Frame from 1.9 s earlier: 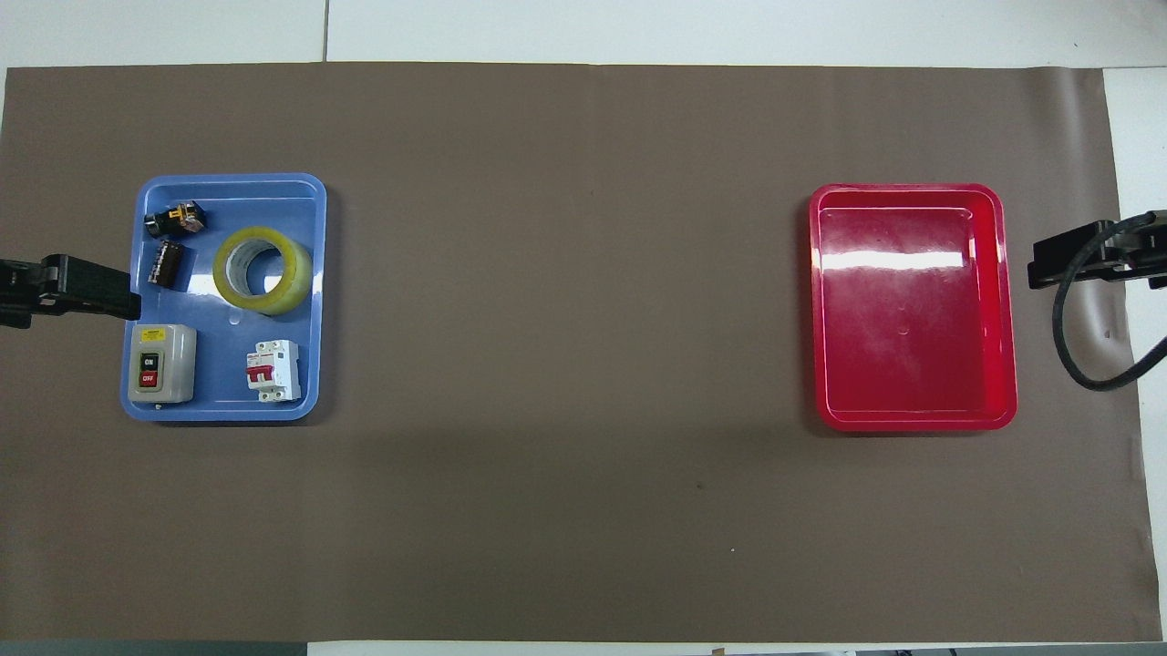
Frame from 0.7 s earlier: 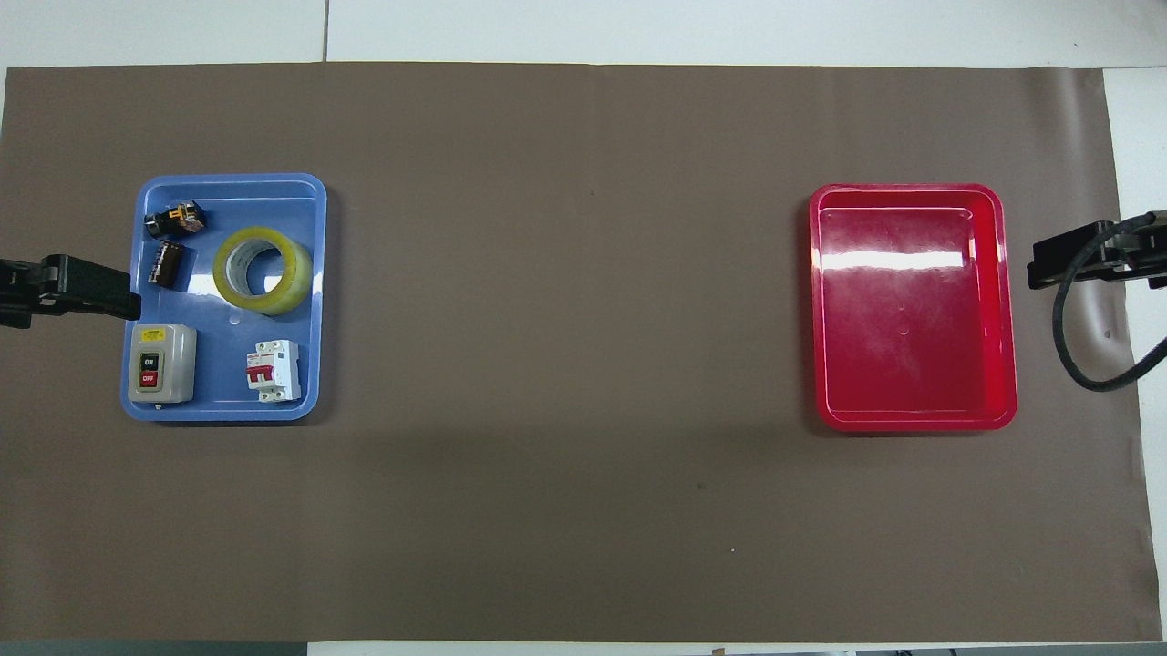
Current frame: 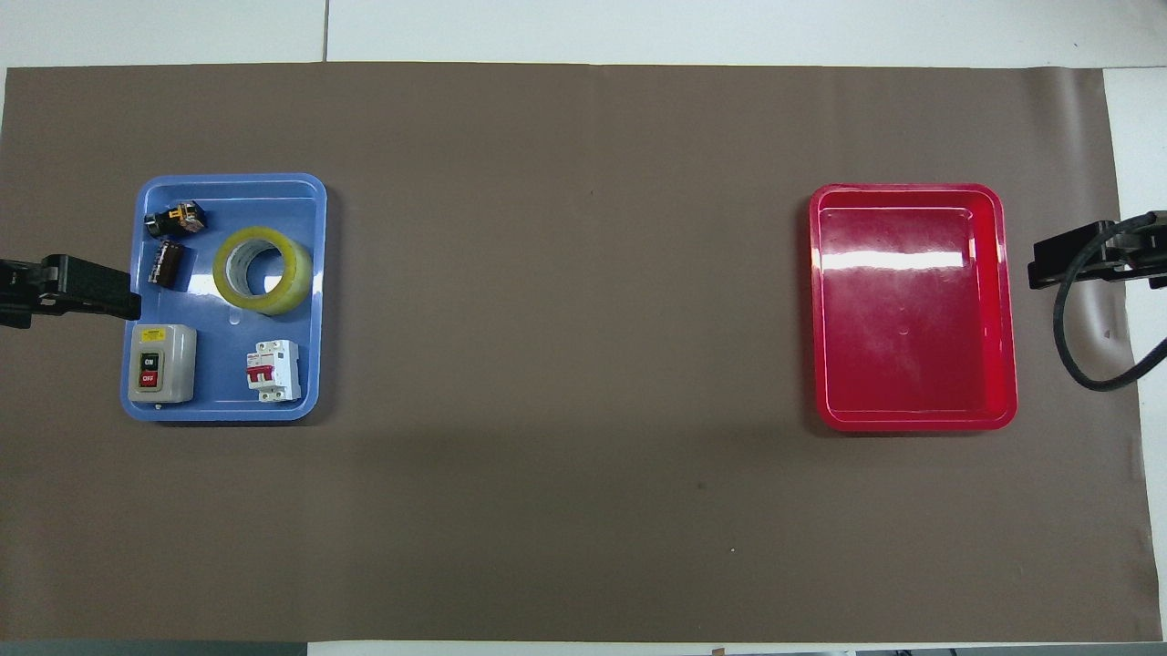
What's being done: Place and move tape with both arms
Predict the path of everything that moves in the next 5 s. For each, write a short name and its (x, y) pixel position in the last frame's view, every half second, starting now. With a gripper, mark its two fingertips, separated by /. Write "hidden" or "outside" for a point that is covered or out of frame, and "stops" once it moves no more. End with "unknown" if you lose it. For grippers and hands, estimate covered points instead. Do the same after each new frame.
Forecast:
yellow tape roll: (263, 270) (263, 270) (263, 270) (263, 270) (263, 270) (260, 262) (289, 225) (551, 280) (581, 284) stops
robot's left gripper: (127, 306)/(22, 314) (106, 306)/outside (156, 240)/(71, 254) (226, 242)/(157, 253) (253, 265)/(195, 273) (235, 270)/(221, 272) (263, 229)/(247, 234) (529, 290)/(515, 296) (557, 292)/(544, 298) (539, 273)/(504, 290) (242, 239)/(152, 269)
robot's right gripper: (1156, 273)/(1041, 274) (1157, 273)/(1042, 274) (1158, 273)/(1043, 274) (1158, 273)/(1044, 274) (1159, 273)/(1045, 274) (1159, 273)/(1045, 274) (1159, 273)/(1045, 274) (1165, 274)/(1052, 274) outside/(1068, 324) outside/(1080, 253) (1021, 241)/(928, 244)

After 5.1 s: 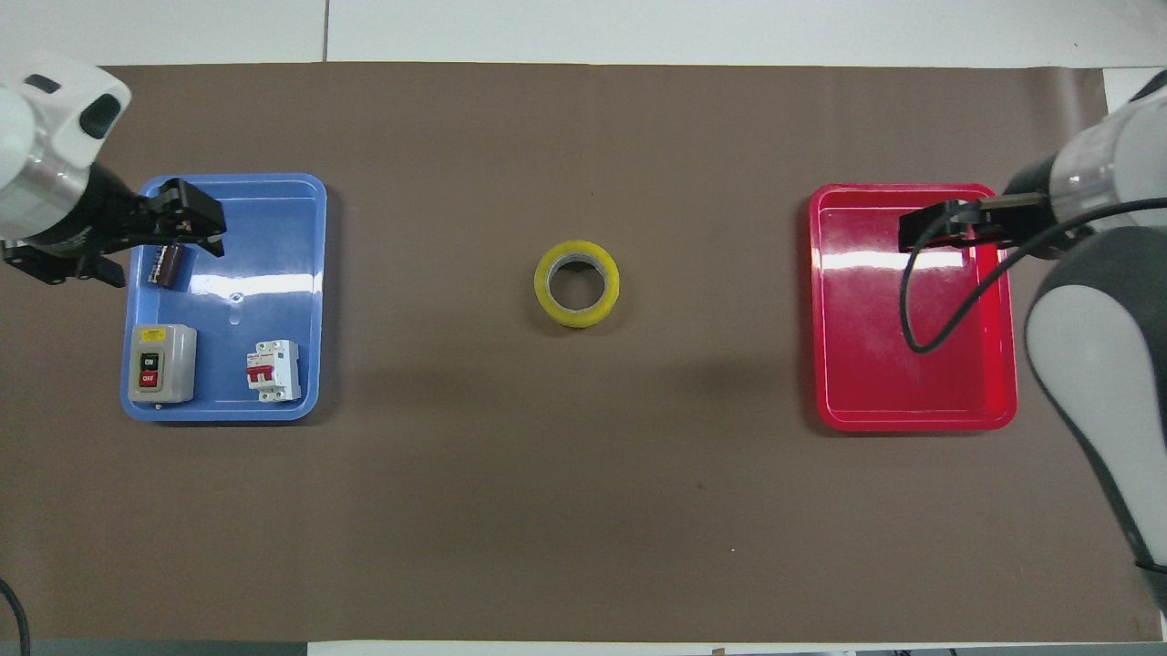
yellow tape roll: (576, 284) (576, 284) (576, 284) (576, 284) (579, 285) (643, 254) (838, 246) (908, 292) (906, 313) stops
robot's left gripper: (207, 247)/(114, 275) (166, 311)/(65, 321) (159, 325)/(59, 337) (160, 303)/(61, 314) (160, 301)/(62, 312) (155, 299)/(56, 312) stops
robot's right gripper: (989, 235)/(898, 239) (737, 246)/(661, 247) (632, 270)/(566, 272) (646, 287)/(585, 295) (634, 290)/(595, 297) (664, 255)/(649, 257) (900, 226)/(882, 229) (959, 286)/(944, 289) (946, 303)/(930, 306) (980, 278)/(929, 287) (1052, 226)/(963, 235)

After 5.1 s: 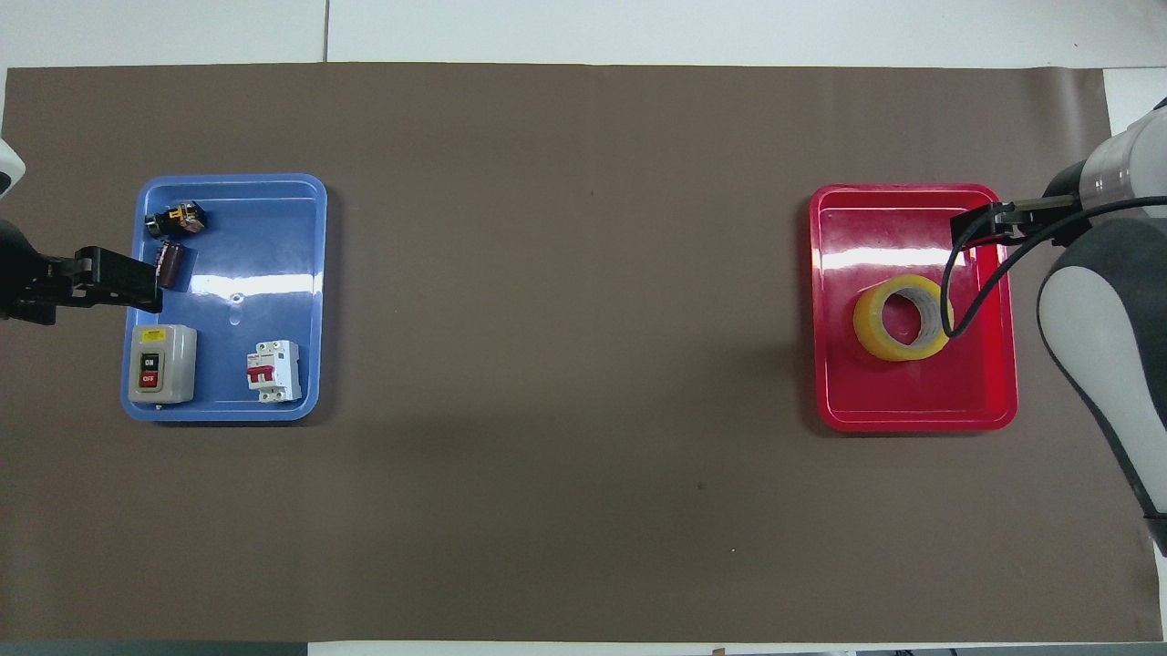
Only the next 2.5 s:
robot's right gripper: (1057, 233)/(964, 239) outside/(1062, 269) (1147, 280)/(1032, 283) stops

